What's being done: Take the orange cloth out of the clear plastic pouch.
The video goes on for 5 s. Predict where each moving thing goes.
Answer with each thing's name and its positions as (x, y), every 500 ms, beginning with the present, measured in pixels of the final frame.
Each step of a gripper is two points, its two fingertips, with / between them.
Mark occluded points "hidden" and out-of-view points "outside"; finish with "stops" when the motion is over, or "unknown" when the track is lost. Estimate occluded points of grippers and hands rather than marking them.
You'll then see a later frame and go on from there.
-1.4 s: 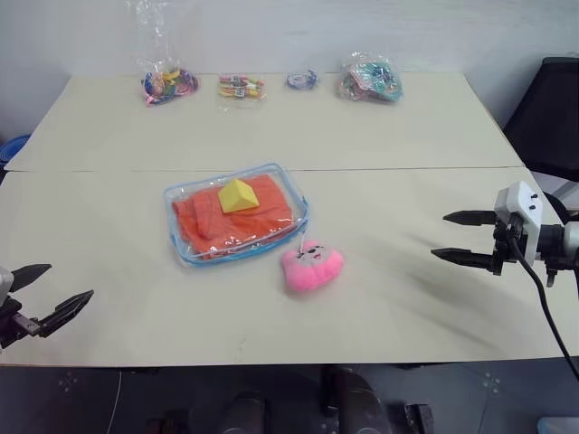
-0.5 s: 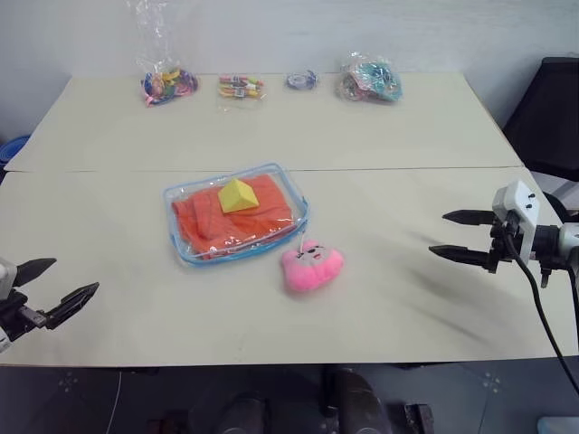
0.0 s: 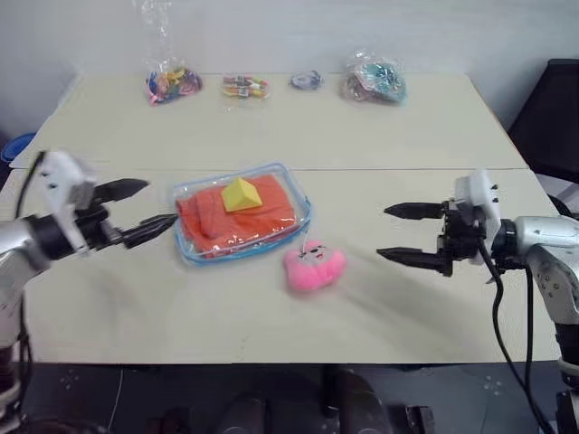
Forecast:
yellow foam wedge block: (241, 195) (241, 195) (241, 195) (215, 193) (50, 251) (20, 285) (23, 288) (25, 287) hidden hidden hidden
left gripper: (149, 183)/(178, 216) (184, 183)/(207, 212) (218, 183)/(236, 208) (211, 182)/(228, 202) (61, 242)/(70, 245) (37, 269)/(42, 267) (98, 258)/(103, 265) (171, 241)/(177, 260) (200, 244)/(202, 260) (200, 250)/(198, 256) (200, 236)/(198, 256)
right gripper: (384, 211)/(376, 251) (374, 209)/(363, 252) (363, 208)/(351, 253) (348, 206)/(337, 255) (318, 213)/(320, 266) (311, 215)/(316, 267) (320, 216)/(322, 266) (333, 217)/(331, 265) (340, 225)/(339, 274) (346, 236)/(349, 287) (349, 240)/(350, 291)

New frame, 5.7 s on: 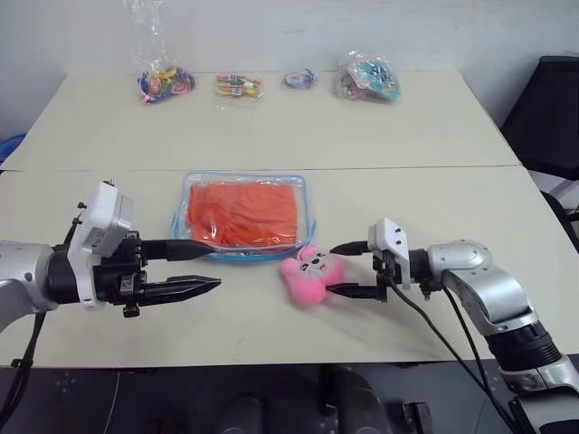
clear plastic pouch with blue trim: (243, 216) (238, 218) (233, 219) (237, 218) (242, 216) (242, 216) (237, 217) (233, 217) (229, 217) (234, 218) (251, 220)
orange cloth: (242, 216) (237, 218) (233, 218) (237, 217) (241, 216) (241, 216) (237, 217) (233, 217) (230, 217) (235, 218) (251, 219)
pink plush charm: (312, 276) (292, 284) (278, 291) (294, 294) (307, 290) (305, 289) (288, 291) (270, 295) (268, 294) (249, 292) (205, 287)
left gripper: (215, 249)/(222, 281) (213, 252)/(221, 284) (222, 264)/(231, 294) (247, 272)/(257, 299) (275, 274)/(284, 301) (289, 277)/(299, 303) (273, 283)/(280, 297) (255, 289)/(259, 297) (253, 289)/(257, 296) (234, 286)/(238, 293) (190, 280)/(192, 287)
right gripper: (329, 251)/(326, 288) (313, 270)/(306, 288) (300, 277)/(292, 299) (314, 276)/(310, 305) (318, 268)/(316, 296) (312, 266)/(308, 294) (305, 251)/(304, 278) (291, 239)/(292, 263) (278, 244)/(280, 260) (284, 248)/(286, 261) (308, 246)/(310, 255)

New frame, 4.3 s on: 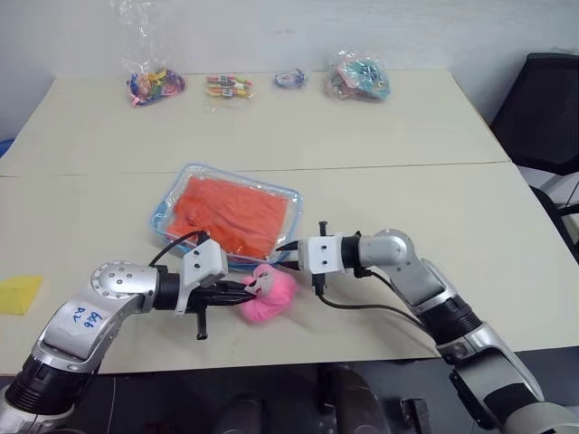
yellow foam wedge block: (17, 295) hidden hidden hidden hidden (26, 287) stops
clear plastic pouch with blue trim: (227, 217) (244, 219) (262, 221) (273, 223) (279, 223) (285, 223) (283, 224) (283, 224) (300, 233) (318, 232) (324, 228)
orange cloth: (228, 217) (244, 219) (261, 220) (272, 222) (278, 222) (284, 222) (282, 223) (282, 223) (300, 233) (315, 229) (320, 226)
pink plush charm: (267, 294) (223, 289) (178, 283) (154, 279) (167, 272) (179, 266) (177, 267) (177, 270) (188, 269) (205, 269) (217, 267)
left gripper: (252, 288)/(256, 296) (208, 283)/(210, 290) (163, 277)/(165, 284) (136, 267)/(139, 277) (140, 235)/(151, 264) (145, 203)/(163, 250) (211, 216)/(211, 259) (230, 226)/(226, 245) (248, 226)/(249, 234) (270, 226)/(272, 232) (281, 223)/(282, 230)
right gripper: (275, 250)/(277, 263) (298, 247)/(301, 257) (322, 244)/(325, 251) (336, 241)/(339, 251) (339, 236)/(338, 265) (341, 231)/(337, 278) (334, 236)/(326, 285) (333, 238)/(324, 286) (332, 241)/(323, 282) (326, 255)/(324, 267) (334, 254)/(327, 265)

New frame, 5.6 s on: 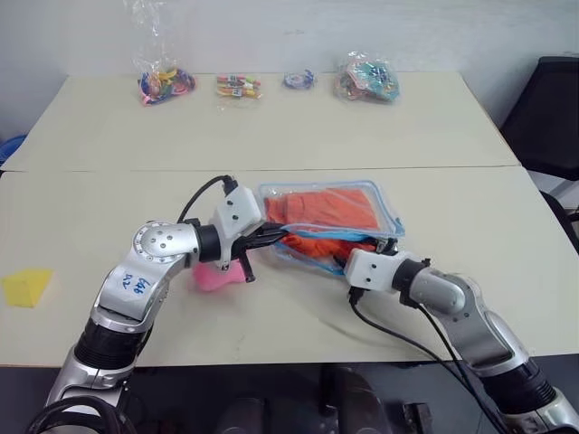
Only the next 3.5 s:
clear plastic pouch with blue trim: (327, 226) (330, 224) (325, 215) (329, 217) (337, 215) (344, 213) (332, 213) (316, 211)
orange cloth: (322, 224) (325, 222) (323, 215) (329, 219) (338, 242) (356, 276) (478, 177) (478, 226)
pink plush charm: (221, 267) (226, 265) (232, 262) (234, 263) (241, 261) (246, 259) (244, 257) (232, 259)
left gripper: (286, 225)/(289, 231) (289, 222)/(292, 228) (292, 216)/(295, 222) (293, 210)/(297, 215) (294, 220)/(297, 225) (294, 227)/(298, 232) (277, 228)/(283, 258) (229, 200)/(235, 229)
right gripper: (342, 245)/(332, 257) (346, 242)/(332, 261) (338, 229)/(327, 244) (333, 236)/(329, 238) (359, 248)/(360, 257) (396, 245)/(403, 261) (517, 179)/(515, 184) (497, 243)/(498, 255)

